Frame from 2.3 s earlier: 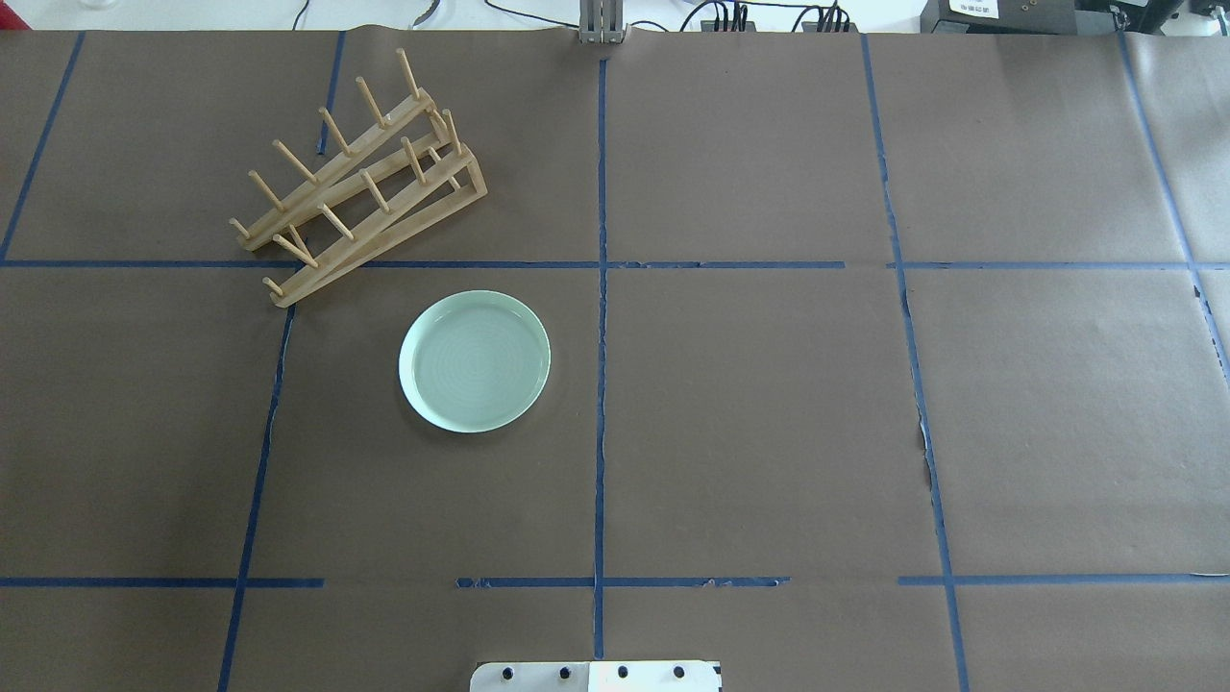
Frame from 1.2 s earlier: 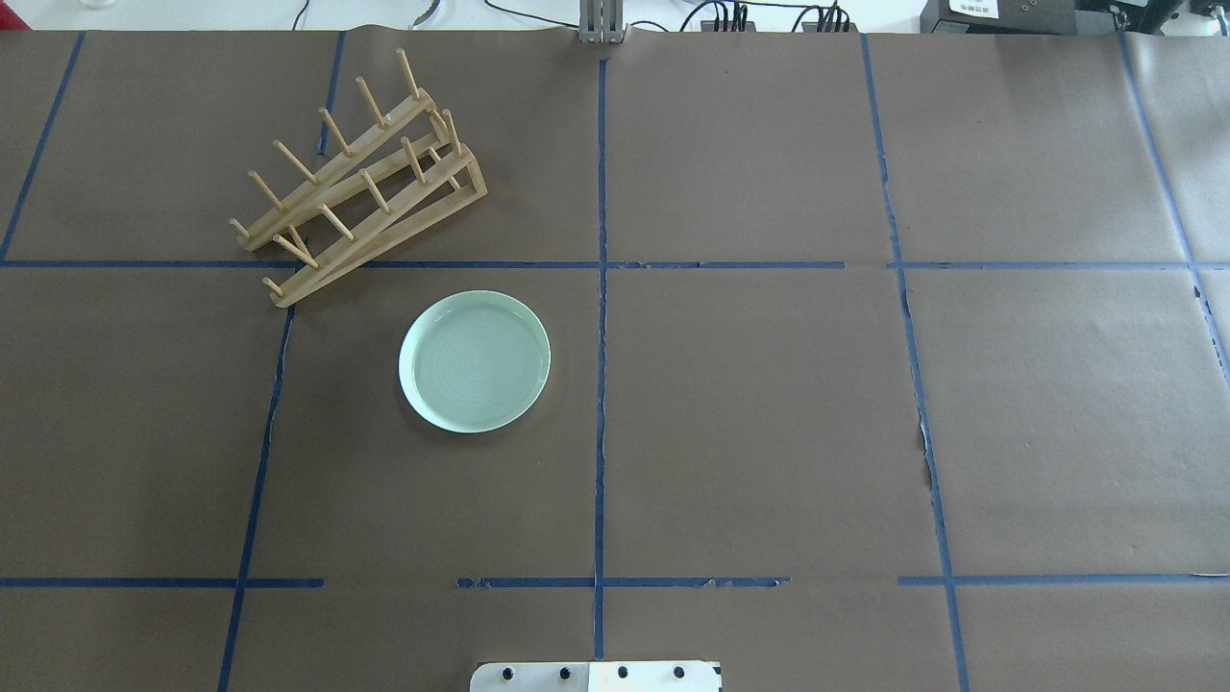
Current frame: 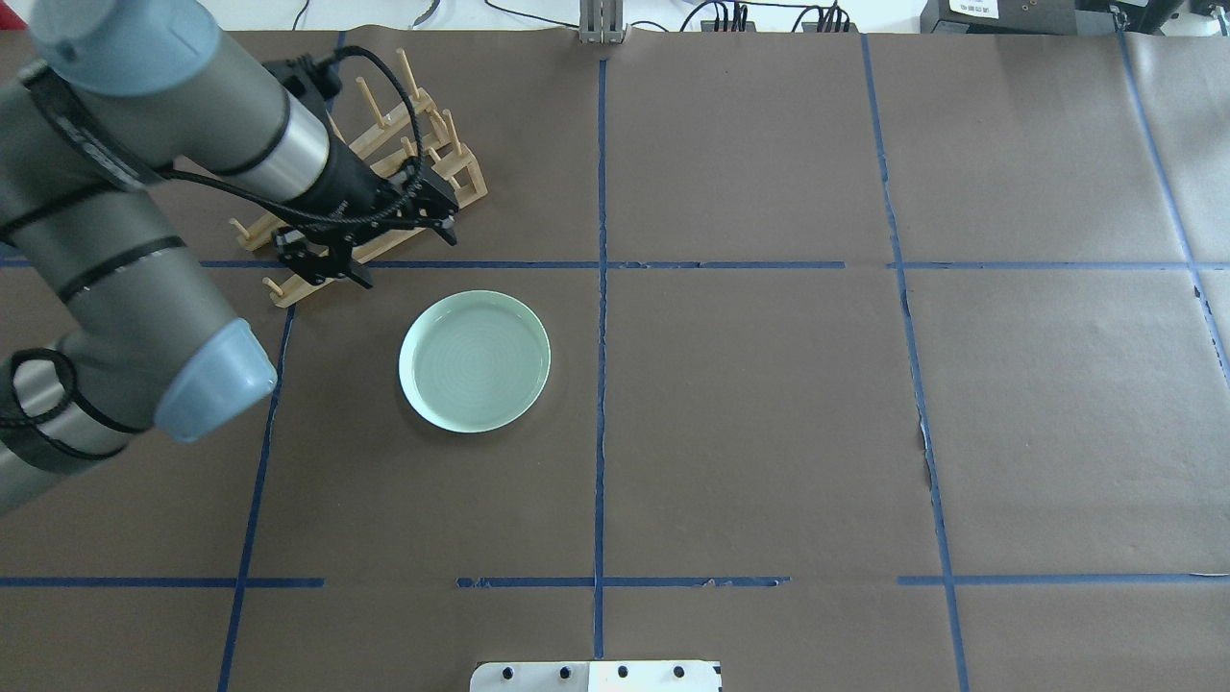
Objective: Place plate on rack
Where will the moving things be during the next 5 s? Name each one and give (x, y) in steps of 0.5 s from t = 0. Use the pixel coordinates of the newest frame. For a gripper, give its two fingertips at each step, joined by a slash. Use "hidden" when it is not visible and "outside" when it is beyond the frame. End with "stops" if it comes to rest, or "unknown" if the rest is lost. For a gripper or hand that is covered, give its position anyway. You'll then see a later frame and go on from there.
pale green plate: (475, 361) (475, 361) (475, 361) (475, 361) (475, 361) (475, 361) (473, 358) (469, 335) (437, 231) (388, 70) (379, 27)
robot's left gripper: (368, 277)/(445, 240) (467, 352)/(538, 320) (493, 352)/(561, 331) (493, 351)/(560, 333) (502, 352)/(565, 335) (521, 353)/(561, 342) (540, 352)/(545, 351) (533, 298)/(536, 297) (489, 148)/(492, 147) outside outside

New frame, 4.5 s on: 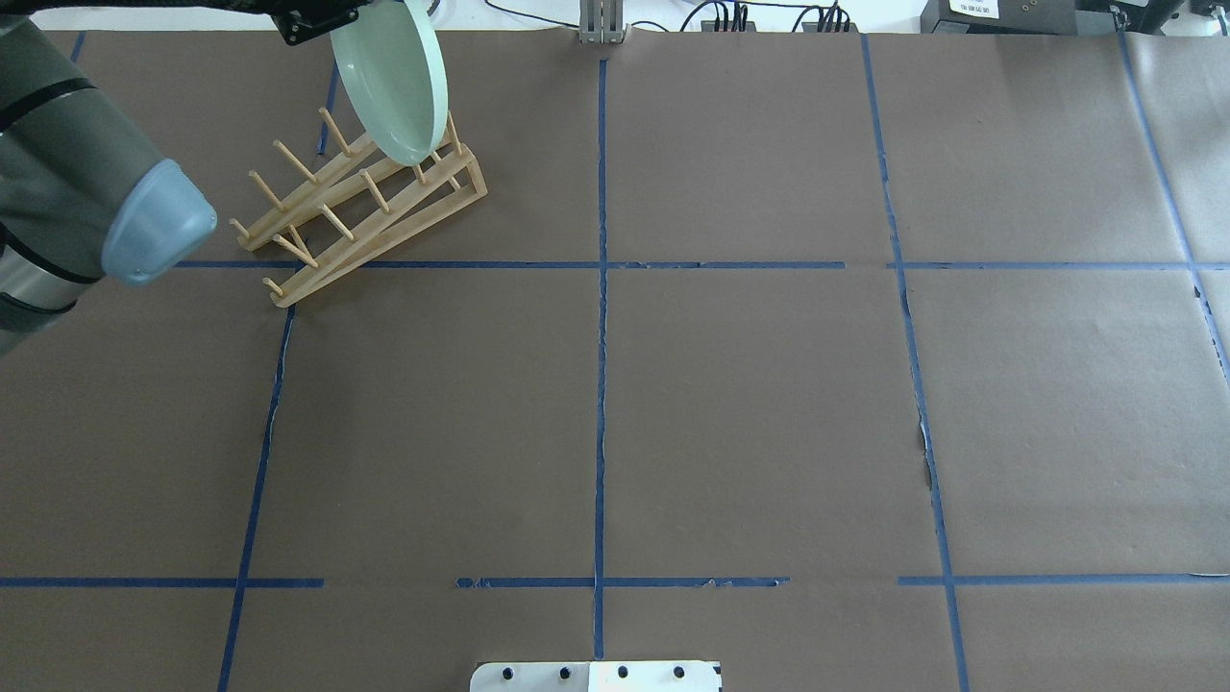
pale green plate: (388, 71) (379, 28) (375, 0) (379, 8) (375, 30) (375, 40) (374, 44) (381, 45) (390, 55) (395, 70) (398, 80)
robot's left gripper: outside outside outside outside outside outside outside outside outside (387, 18)/(387, 16) (389, 33)/(389, 31)

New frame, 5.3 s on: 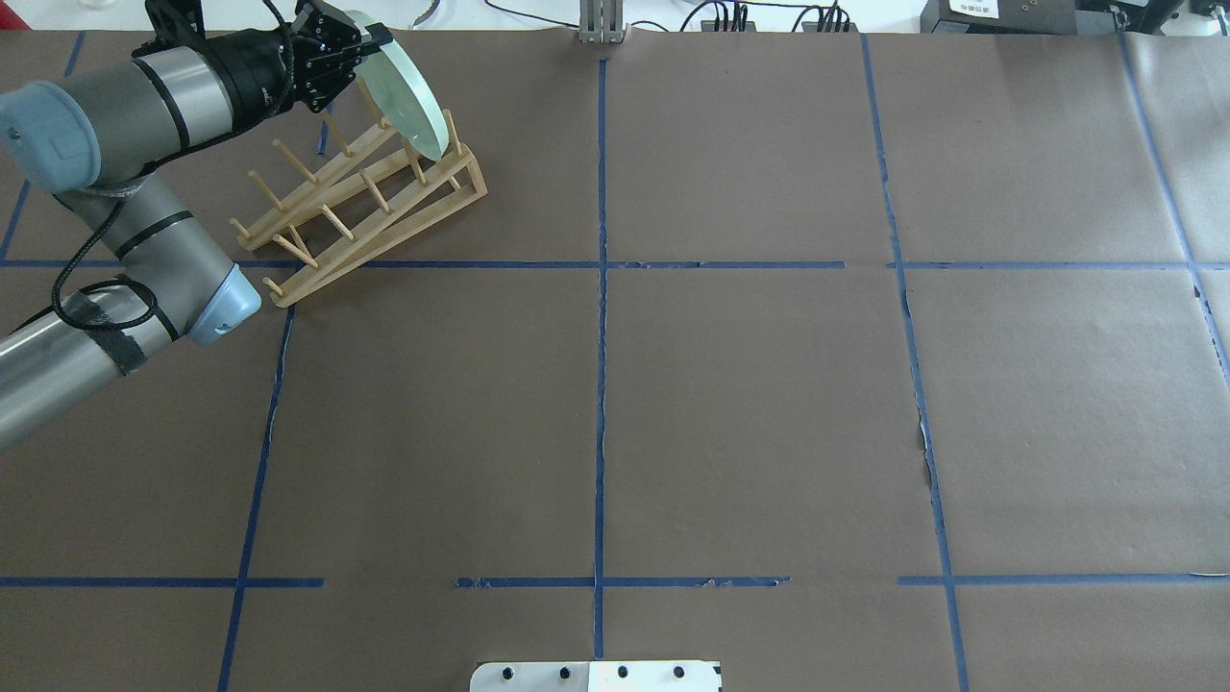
robot's left gripper: (389, 37)/(389, 35) (389, 37)/(390, 33) (378, 47)/outside outside outside (95, 4)/outside outside outside outside outside outside

